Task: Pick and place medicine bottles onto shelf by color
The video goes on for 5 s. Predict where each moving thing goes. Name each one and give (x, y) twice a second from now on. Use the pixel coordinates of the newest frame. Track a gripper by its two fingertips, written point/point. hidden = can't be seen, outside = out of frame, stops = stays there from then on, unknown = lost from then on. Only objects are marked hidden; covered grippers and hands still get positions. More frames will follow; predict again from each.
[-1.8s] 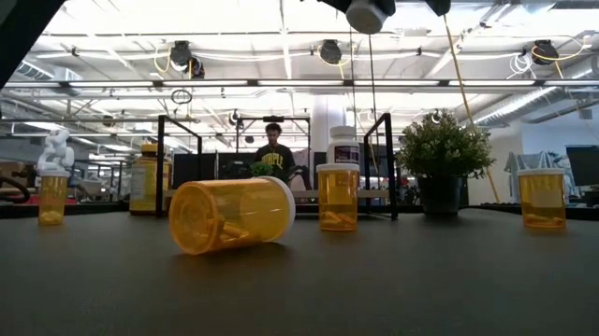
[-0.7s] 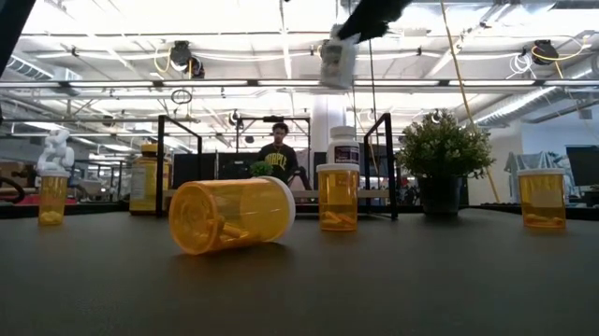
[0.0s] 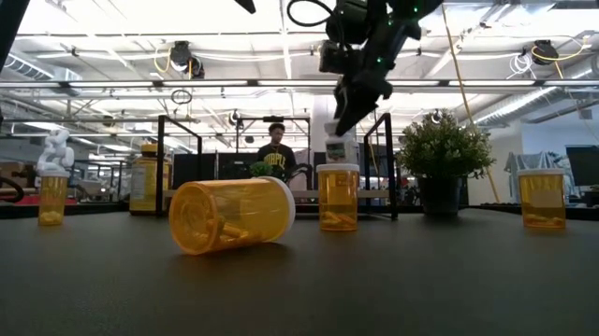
white aspirin bottle: (341, 151) (342, 161) stops
left gripper: (253, 13)/(270, 0) (253, 15)/(269, 2) (253, 16)/(269, 3) (251, 17)/(268, 5) outside outside (204, 39)/(242, 27) (169, 84)/(198, 80) (142, 126)/(167, 127) (138, 142)/(162, 141) (137, 148)/(160, 146)
right gripper: (338, 136)/(334, 119) (341, 147)/(338, 131) (341, 153)/(338, 136) (341, 131)/(339, 121) (353, 72)/(348, 59) (405, 61)/(391, 5) (458, 32)/(451, 3) (423, 45)/(416, 16) (397, 54)/(388, 26) stops

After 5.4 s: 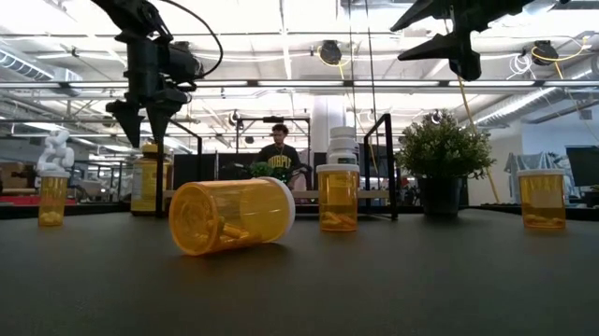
large yellow supplement bottle: (151, 180) (151, 180) (152, 180) (149, 180) (124, 169) (130, 93) (195, 42) (240, 33) (254, 86) (268, 139) (283, 164)
left gripper: (136, 148)/(158, 146) (139, 155)/(162, 153) (141, 157)/(163, 155) (142, 153)/(160, 153) (118, 140)/(135, 146) (117, 60)/(135, 66) outside outside outside (257, 117)/(293, 114) (260, 112)/(297, 112)
right gripper: (397, 58)/(389, 30) (398, 59)/(389, 31) (398, 59)/(389, 31) (398, 59)/(389, 31) (397, 56)/(390, 28) (389, 35)/(386, 1) (402, 25)/(396, 0) (405, 25)/(399, 2) (392, 39)/(390, 8) (379, 54)/(381, 14) (374, 60)/(377, 16)

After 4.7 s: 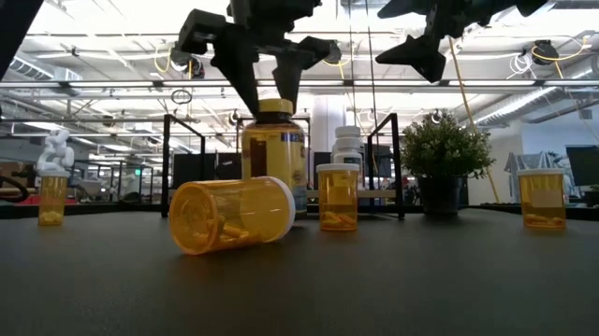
large yellow supplement bottle: (274, 161) (289, 166) (289, 166) (289, 166) (290, 166) (284, 141) (271, 86) (292, 115) (299, 145) (303, 154) (307, 161)
left gripper: (257, 117)/(293, 114) (262, 109)/(299, 110) (270, 71)/(273, 65) (202, 51)/(218, 41) (189, 45)/(205, 36) (185, 44)/(203, 37) (182, 40)/(201, 34) (187, 49)/(205, 45) (191, 53)/(209, 51) stops
right gripper: (374, 60)/(377, 16) (374, 60)/(377, 16) (329, 49)/(341, 16) (295, 90)/(279, 82) (302, 126)/(274, 114) (295, 103)/(277, 92) (286, 55)/(274, 47) (298, 93)/(288, 88) (301, 123)/(292, 119) (310, 123)/(298, 118) (330, 102)/(317, 95)

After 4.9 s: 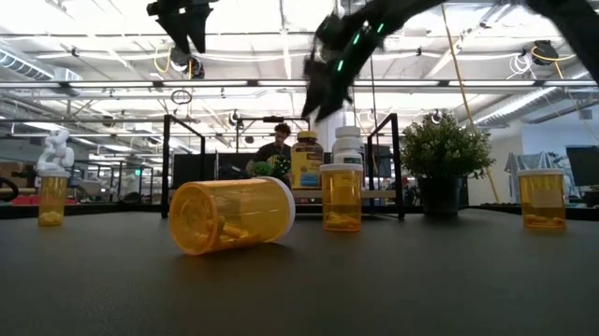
orange pill bottle with white cap: (342, 197) (342, 197) (342, 197) (342, 197) (342, 197) (342, 197) (342, 197) (342, 197) (342, 197) (342, 197) (333, 168)
left gripper: (187, 55)/(202, 53) (210, 48)/(221, 44) (228, 14)/(232, 11) outside outside outside outside (174, 7)/(178, 3) (172, 35)/(178, 26) stops
right gripper: (316, 122)/(302, 118) (387, 22)/(375, 5) (441, 28)/(439, 22) outside outside outside (337, 147)/(331, 140) (337, 150)/(326, 151) (346, 167)/(330, 169) (350, 181)/(335, 174) (339, 150)/(328, 143)

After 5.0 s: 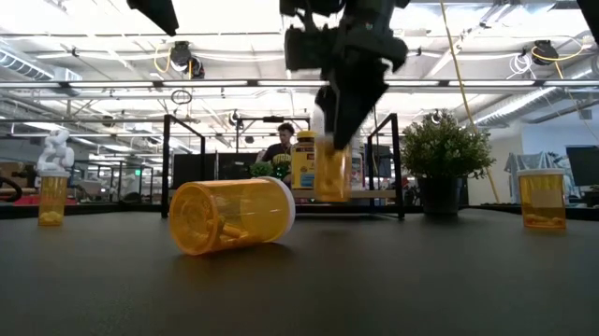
orange pill bottle with white cap: (333, 168) (298, 97) (302, 136) (303, 157) (303, 170) stops
left gripper: (172, 36)/(178, 27) (170, 36)/(177, 26) (168, 38)/(179, 29) (168, 39)/(179, 30) (169, 39)/(180, 30) (169, 39)/(179, 30) (170, 38)/(179, 30) (206, 79)/(211, 72) (250, 130)/(252, 124) (288, 171)/(286, 166) (297, 170)/(291, 166)
right gripper: (339, 150)/(328, 143) (303, 85)/(305, 77) (305, 131)/(301, 123) (307, 151)/(303, 142) (312, 151)/(307, 142) (322, 119)/(318, 111) (331, 88)/(328, 81) (390, 93)/(383, 87) (460, 108)/(450, 102) (518, 120)/(504, 114) (522, 121)/(511, 115)

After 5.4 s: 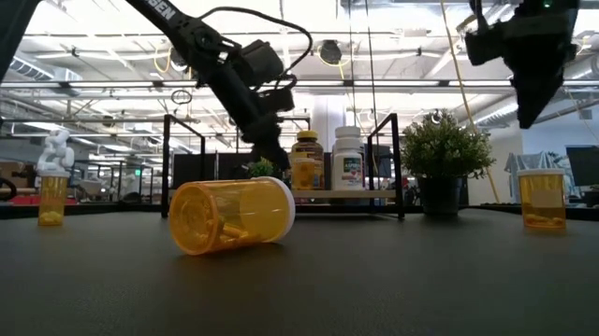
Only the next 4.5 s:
orange pill bottle with white cap: (543, 199) (543, 199) (543, 199) (503, 162) (380, 73) (302, 69) (299, 103) (301, 124) (299, 143) (301, 167)
left gripper: (285, 171)/(287, 166) (278, 118)/(282, 113) (283, 79)/(289, 72) (266, 48)/(272, 40) (229, 45)/(235, 38) (210, 65)/(217, 56) (202, 71)/(211, 63) (208, 68)/(218, 60) (217, 63)/(226, 55) (216, 65)/(226, 59)
right gripper: (525, 129)/(520, 121) (560, 159)/(534, 166) (548, 177)/(536, 173) (510, 148)/(496, 140) (402, 60)/(375, 49) (321, 61)/(299, 51) (306, 96)/(298, 88) (302, 118)/(302, 108) (299, 136)/(298, 127) (302, 159)/(300, 150)

